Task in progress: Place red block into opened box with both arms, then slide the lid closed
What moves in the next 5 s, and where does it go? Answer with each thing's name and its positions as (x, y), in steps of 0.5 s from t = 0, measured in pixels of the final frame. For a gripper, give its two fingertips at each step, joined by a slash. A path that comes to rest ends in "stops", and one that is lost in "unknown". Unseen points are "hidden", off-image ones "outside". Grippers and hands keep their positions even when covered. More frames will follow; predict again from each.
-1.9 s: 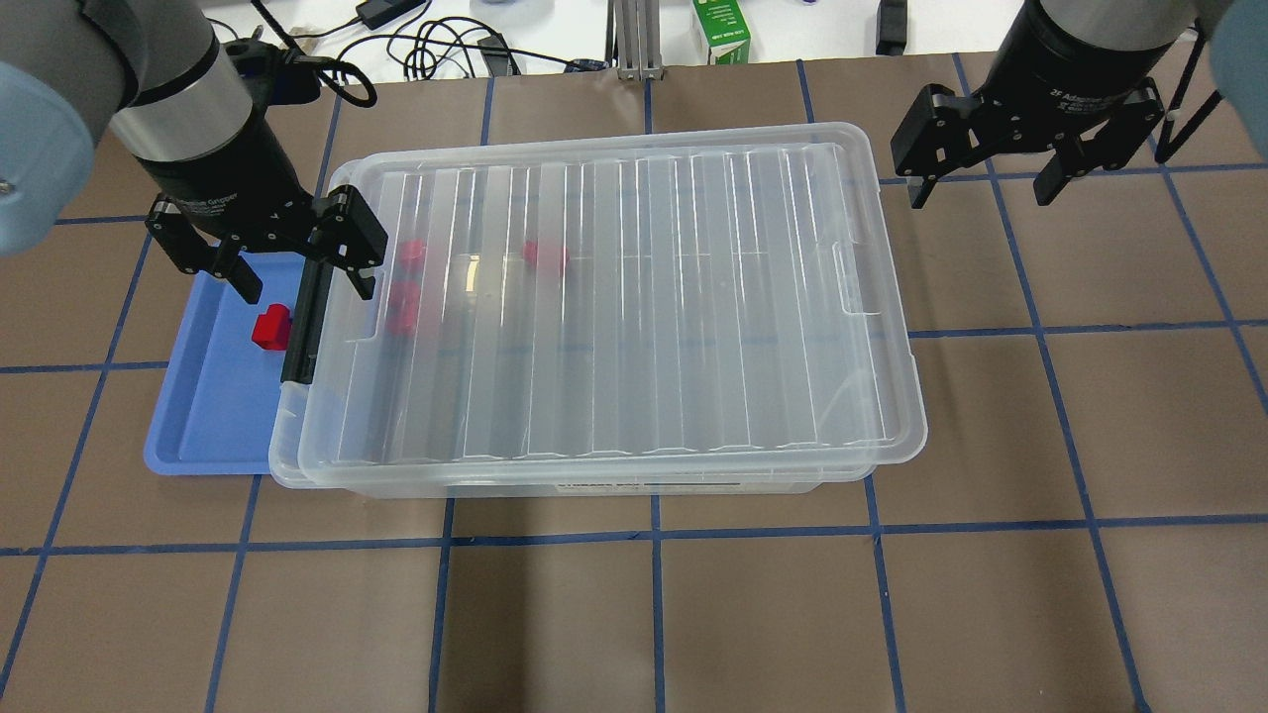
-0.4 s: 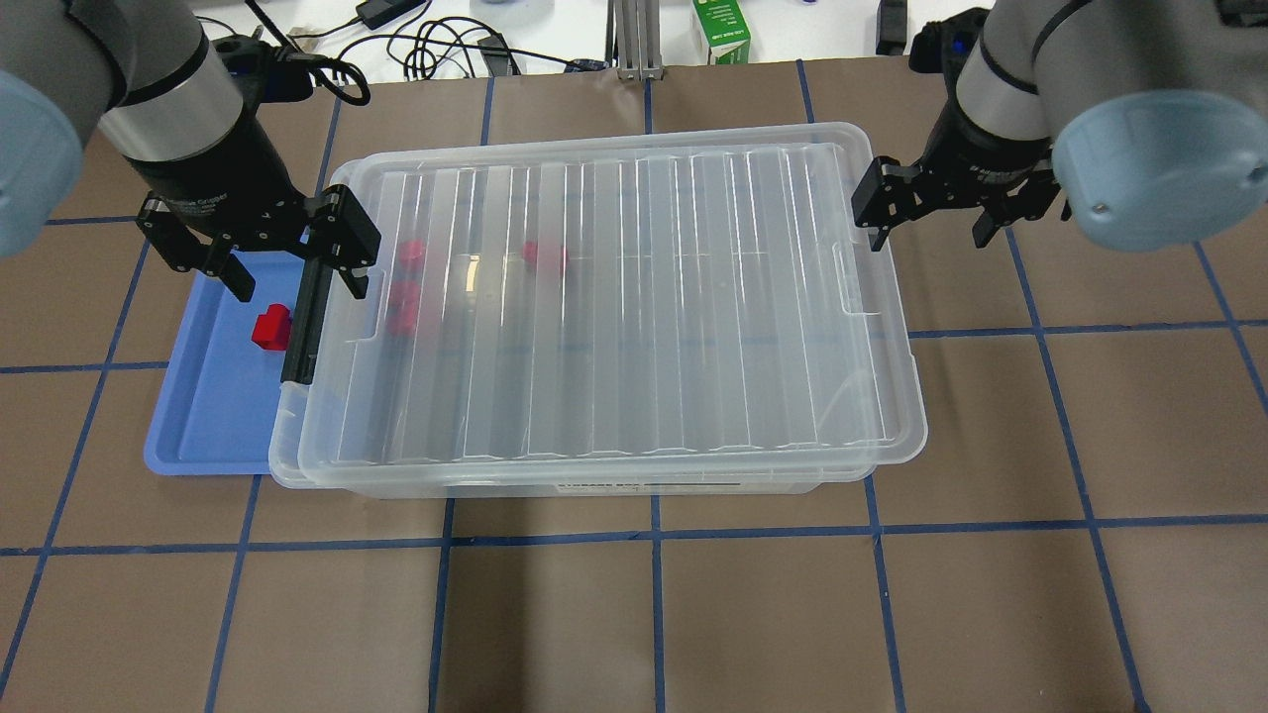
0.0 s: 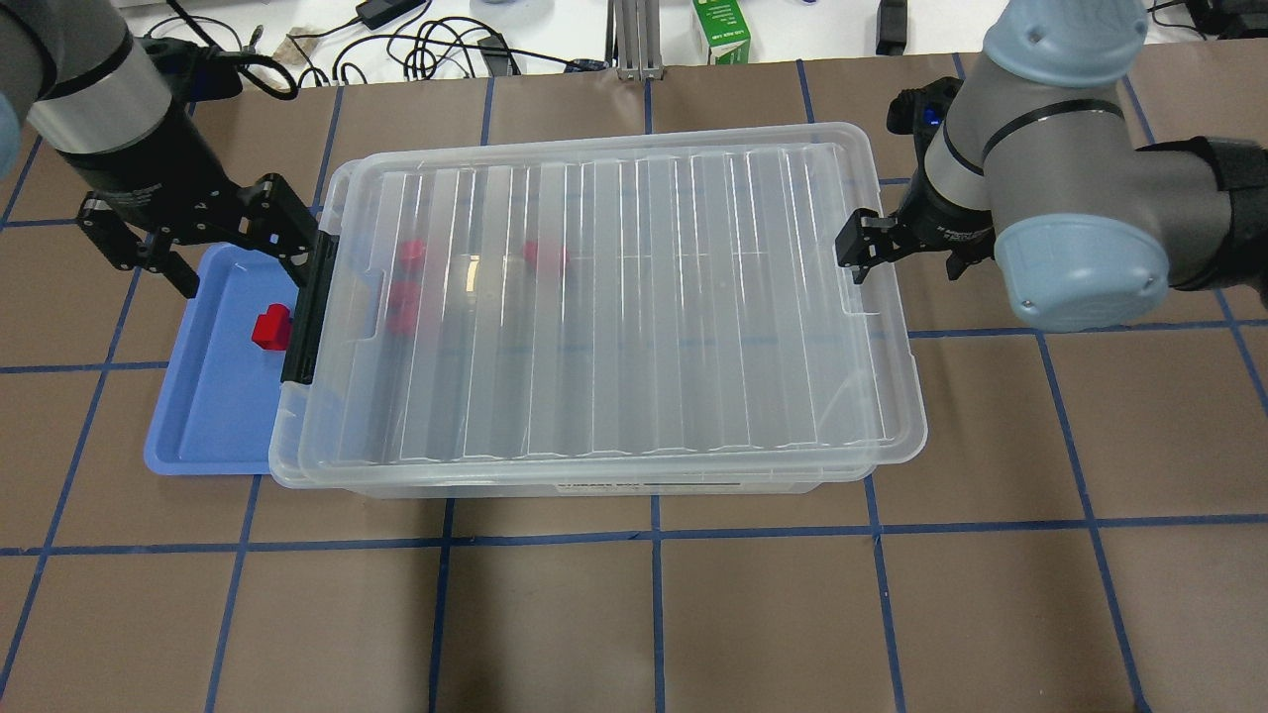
clear plastic lid: (606, 307) (606, 307) (639, 305) (693, 304) (746, 301) (788, 301) (808, 301) (821, 301) (834, 301) stops
red block: (271, 329) (271, 329) (271, 329) (271, 329) (271, 329) (271, 329) (264, 322) (255, 312) (246, 303) (221, 243) (208, 188)
robot's left gripper: (202, 289)/(304, 280) (130, 273)/(220, 273) (113, 280)/(190, 285) (160, 293)/(228, 297) (202, 309)/(263, 311) (227, 322)/(285, 323) (235, 333)/(292, 334) (245, 337)/(286, 337) (239, 310)/(261, 311) (160, 233)/(186, 233) (204, 195)/(236, 194)
robot's right gripper: (862, 272)/(949, 270) (863, 276)/(948, 273) (901, 276)/(986, 269) (958, 272)/(1044, 264) (1013, 272)/(1102, 263) (1062, 273)/(1154, 263) (1101, 271)/(1195, 261) (1112, 272)/(1207, 262) (1114, 270)/(1210, 261) (1131, 230)/(1234, 223) (1170, 185)/outside

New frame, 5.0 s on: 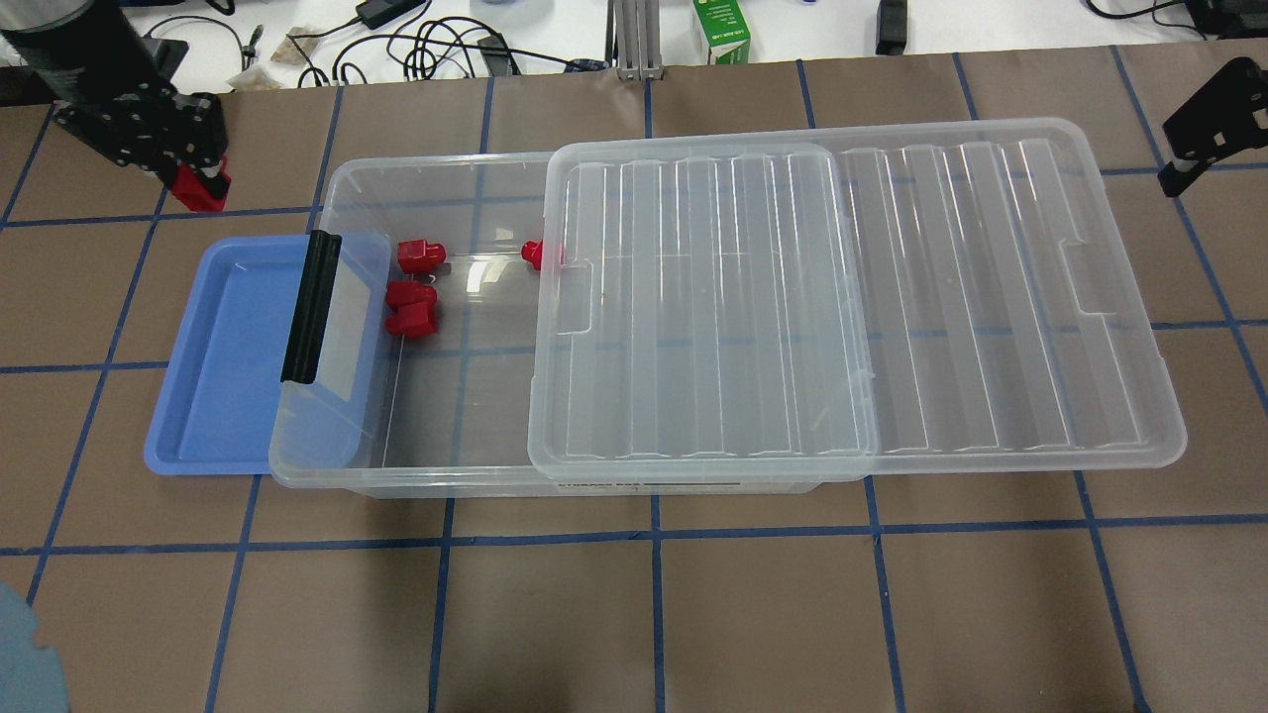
red block: (198, 186) (347, 217) (402, 274) (423, 308) (441, 327) (452, 342) (458, 350) stops
robot's left gripper: (194, 195)/(226, 195) (343, 223)/(375, 223) (394, 279)/(424, 280) (420, 315)/(447, 316) (438, 336)/(464, 337) (446, 348)/(470, 349) (447, 356)/(475, 357) (420, 331)/(486, 332) (389, 270)/(463, 272) (340, 225)/(426, 228) (290, 230)/(389, 234)
robot's right gripper: (1169, 186)/outside (1111, 181)/(1235, 181) (948, 193)/(1065, 197) (925, 192)/(1041, 195) (926, 190)/(1043, 193) (928, 192)/(1045, 194) (930, 192)/(1047, 194) (930, 194)/(1047, 196) (930, 197)/(1047, 198) (934, 197)/(1051, 198) (1041, 186)/(1158, 173)

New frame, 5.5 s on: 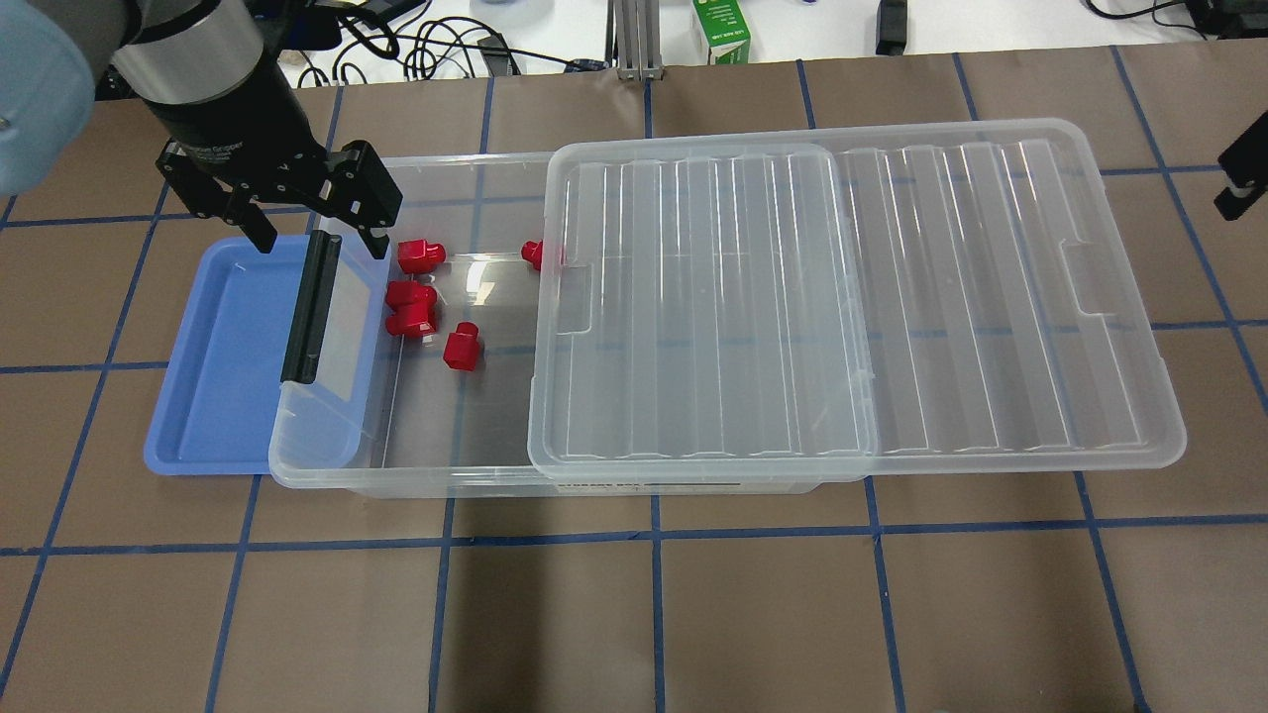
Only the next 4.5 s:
clear plastic lid: (834, 301) (834, 301) (832, 301) (808, 300) (742, 301) (668, 303) (612, 307) stops
robot's left gripper: (276, 245)/(379, 250) (277, 261)/(377, 267) (259, 267)/(359, 271) (256, 269)/(356, 273) (260, 271)/(361, 271) (274, 273)/(376, 269) stops
robot's right gripper: (1224, 209)/outside (1185, 285)/outside (1156, 308)/(1244, 297) (1121, 310)/(1207, 304) (1045, 298)/(1132, 296) (964, 281)/(1051, 283) (905, 277)/(992, 279) (904, 259)/(992, 262) (918, 215)/(1021, 217) (894, 213)/(1007, 216)

